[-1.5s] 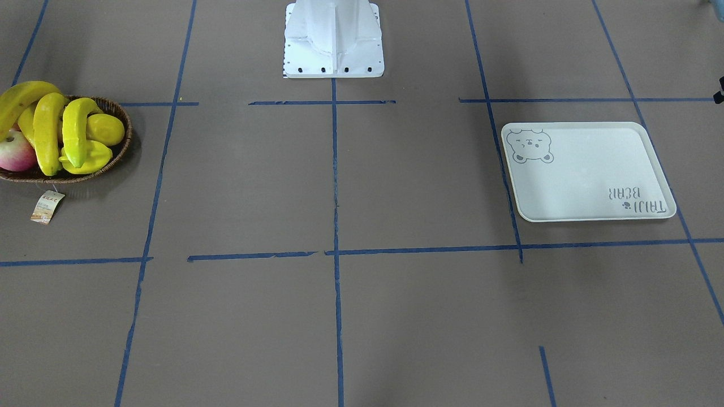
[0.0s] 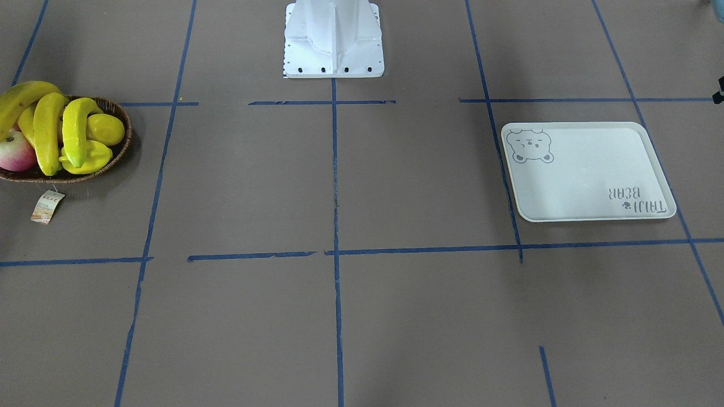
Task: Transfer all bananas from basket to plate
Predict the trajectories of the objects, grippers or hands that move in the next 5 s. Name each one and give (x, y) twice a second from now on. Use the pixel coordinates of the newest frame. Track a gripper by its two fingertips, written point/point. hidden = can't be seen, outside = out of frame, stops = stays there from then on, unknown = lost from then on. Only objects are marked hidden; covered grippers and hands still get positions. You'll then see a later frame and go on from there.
curved yellow banana: (17, 102) (17, 102) (17, 102) (19, 99) (21, 96) (23, 85) (28, 56) (44, 60) (85, 69) (165, 85) (244, 101)
robot's left gripper: outside/(716, 100) outside/(716, 101) outside/(716, 100) outside/(716, 101) outside/(715, 101) outside/(715, 101) outside/(715, 101) outside/(711, 104) outside/(708, 127) (717, 159)/(671, 147) (597, 167)/(560, 144)
robot's right gripper: outside outside (15, 130)/outside (21, 131)/outside (16, 131)/outside (21, 117)/(3, 114) (26, 88)/(9, 86) (41, 91)/(26, 92) (79, 106)/(65, 106) (170, 126)/(156, 125) (256, 140)/(243, 139)

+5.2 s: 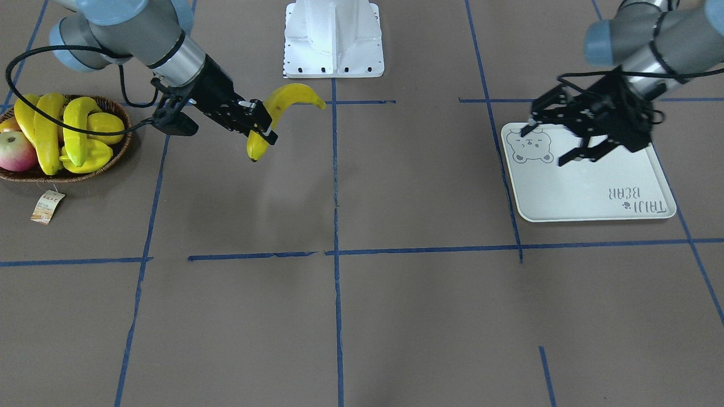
curved yellow banana: (276, 107) (301, 104) (326, 100) (346, 95) (354, 89) (353, 90) (353, 91) (353, 94) (358, 100) (367, 107) (445, 144)
robot's left gripper: (530, 159)/(497, 130) (440, 131)/(412, 94) (396, 107)/(374, 65) (379, 97)/(359, 54) (371, 92)/(354, 54) (364, 87)/(352, 59) (361, 83)/(352, 62) (361, 83)/(354, 65) (365, 85)/(357, 67) (387, 106)/(376, 92) (469, 147)/(456, 137)
robot's right gripper: (283, 141)/(269, 141) (317, 135)/(303, 136) (341, 130)/(326, 132) (352, 123)/(337, 126) (357, 120)/(342, 122) (357, 119)/(342, 122) (357, 120)/(342, 122) (362, 117)/(334, 122) (361, 116)/(327, 122) (336, 137)/(303, 139) (294, 161)/(258, 156)

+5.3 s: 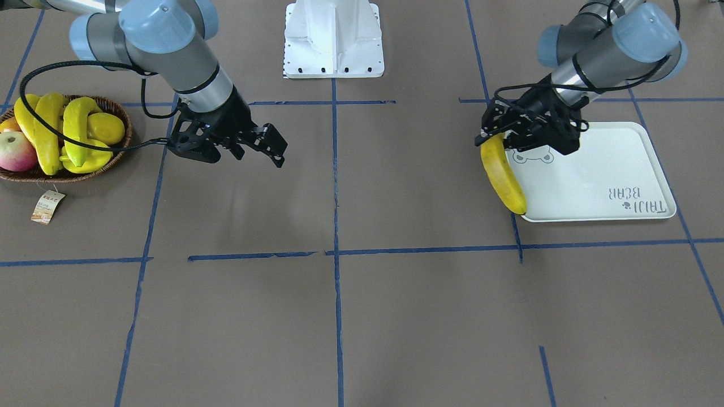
curved yellow banana: (499, 170) (566, 171) (634, 173) (650, 172) (646, 172) (632, 171) stops
robot's left gripper: (523, 156)/(509, 150) (604, 158)/(589, 155) (637, 159)/(620, 157) (639, 157)/(622, 156) (640, 158)/(620, 156) (649, 156)/(611, 147) (644, 161)/(606, 150) stops
robot's right gripper: (254, 158)/(216, 151) (230, 141)/(188, 134) (230, 140)/(188, 133) (230, 141)/(189, 134) (232, 140)/(190, 133) (230, 140)/(188, 133) (187, 126)/(143, 123) (121, 110)/(75, 112) (106, 115)/(62, 119) (100, 126)/(58, 131) (96, 132)/(61, 136)

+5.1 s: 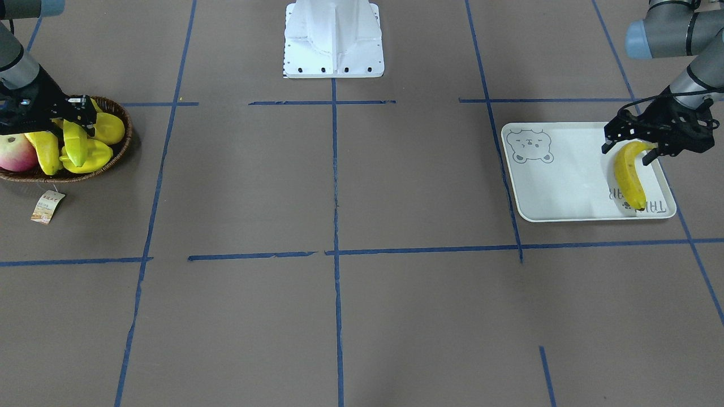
bright greenish-yellow banana: (76, 128) (75, 128) (75, 128) (74, 124) (72, 115) (85, 110) (147, 119) (209, 127) (268, 133) (300, 124) (332, 115)
robot's left gripper: (642, 163)/(604, 152) (642, 163)/(604, 151) (642, 162)/(604, 151) (642, 163)/(604, 151) (641, 163)/(604, 152) (638, 164)/(600, 154) (598, 171)/(562, 160) (480, 153)/(447, 135) (384, 112)/(354, 84) (360, 100)/(334, 64) (360, 109)/(337, 73)
robot's right gripper: (96, 132)/(63, 136) (93, 135)/(67, 138) (93, 136)/(68, 139) (90, 137)/(72, 139) (90, 130)/(72, 133) (90, 114)/(74, 117) (122, 143)/(111, 146) (211, 157)/(202, 160) (276, 147)/(267, 151) (326, 138)/(314, 141) (344, 128)/(331, 131)

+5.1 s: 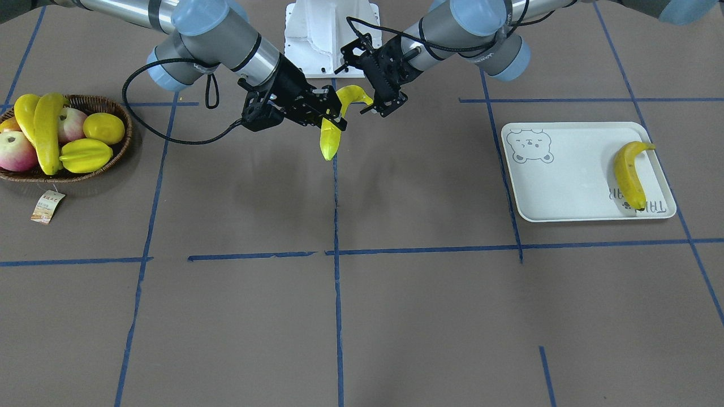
bright greenish-yellow banana: (336, 114) (338, 113) (340, 112) (341, 112) (344, 113) (363, 125) (431, 165) (486, 176) (545, 181) (609, 177) (625, 178)
robot's left gripper: (361, 110)/(338, 74) (356, 107)/(337, 76) (351, 104)/(337, 79) (348, 99)/(339, 85) (349, 97)/(339, 83) (366, 111)/(355, 99) (421, 146)/(408, 138) (481, 161)/(468, 155) (567, 168)/(552, 163) (609, 156)/(594, 153) (607, 156)/(593, 154)
robot's right gripper: (345, 127)/(332, 131) (350, 124)/(337, 128) (351, 124)/(339, 127) (351, 125)/(338, 128) (354, 125)/(327, 132) (347, 132)/(317, 138) (321, 149)/(288, 147) (284, 138)/(246, 133) (260, 134)/(221, 127) stops

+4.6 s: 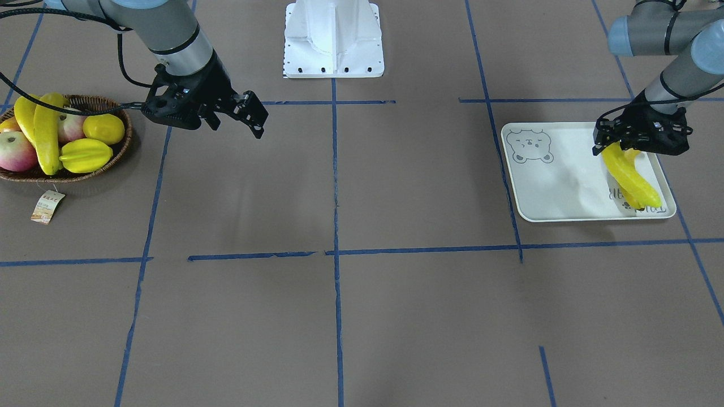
bright greenish-yellow banana: (627, 175) (624, 179) (622, 182) (619, 184) (613, 185) (608, 185) stops
robot's left gripper: (609, 155)/(595, 153) (606, 157)/(592, 157) (604, 165)/(590, 164) (600, 166)/(585, 164) (600, 162)/(582, 160) (597, 159)/(563, 151) (575, 167)/(540, 155) (566, 166)/(532, 154) stops
robot's right gripper: (259, 134)/(219, 127) (259, 135)/(219, 128) (259, 135)/(219, 128) (259, 136)/(219, 128) (259, 136)/(219, 128) (234, 133)/(192, 128) (152, 109)/(107, 108) (84, 97)/(35, 96) (71, 112)/(25, 112) (76, 107)/(33, 107) (68, 109)/(49, 109)

